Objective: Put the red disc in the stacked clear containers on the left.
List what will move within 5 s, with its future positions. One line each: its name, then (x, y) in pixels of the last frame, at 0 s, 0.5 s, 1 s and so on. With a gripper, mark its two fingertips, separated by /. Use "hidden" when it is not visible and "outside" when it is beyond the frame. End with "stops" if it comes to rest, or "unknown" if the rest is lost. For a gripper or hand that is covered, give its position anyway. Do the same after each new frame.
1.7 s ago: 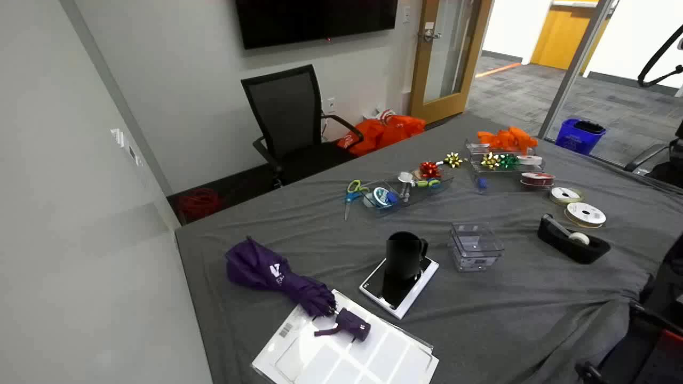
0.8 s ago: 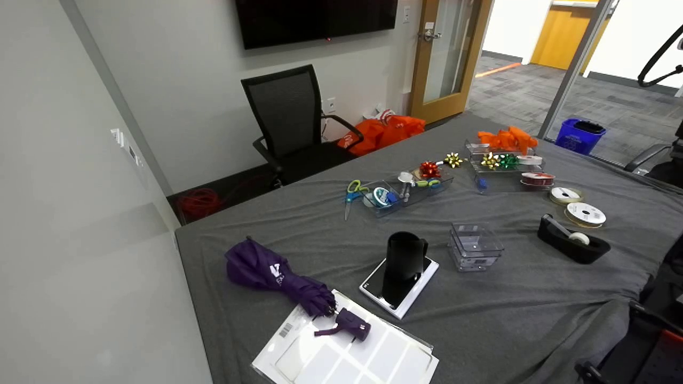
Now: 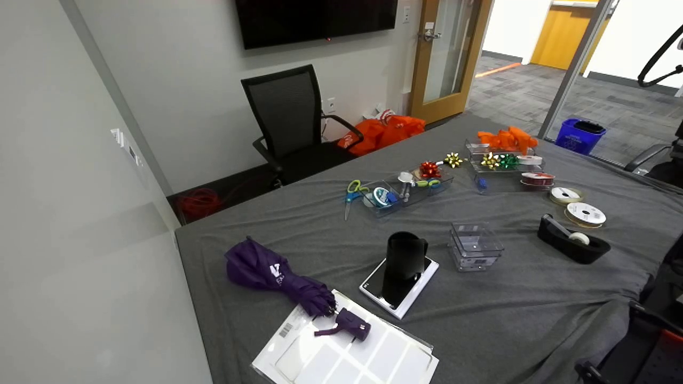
gripper: outside/(679, 155) outside/(679, 155) outside/(674, 151) (646, 122)/(634, 143) (608, 119)/(601, 142) (599, 118)/(591, 141) (573, 127)/(570, 150) (551, 147)/(555, 169) (552, 156)/(559, 177) (551, 164)/(561, 184) (546, 164)/(557, 185)

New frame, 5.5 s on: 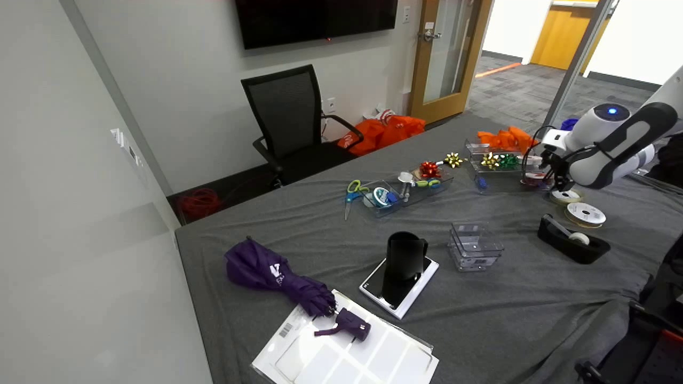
red disc: (537, 179) (532, 177) (537, 174) (543, 170) (532, 171) (511, 178) (508, 180) (498, 193) (483, 211) (479, 226) (476, 239)
gripper: (541, 168)/(553, 189) (529, 174)/(533, 186) (533, 169)/(535, 176) (543, 166)/(545, 173) (533, 167)/(533, 173) (503, 176)/(503, 179) (508, 177)/(508, 179) (501, 189)/(501, 190) (482, 210)/(480, 209) (480, 225)/(477, 224) (484, 229)/(476, 227)

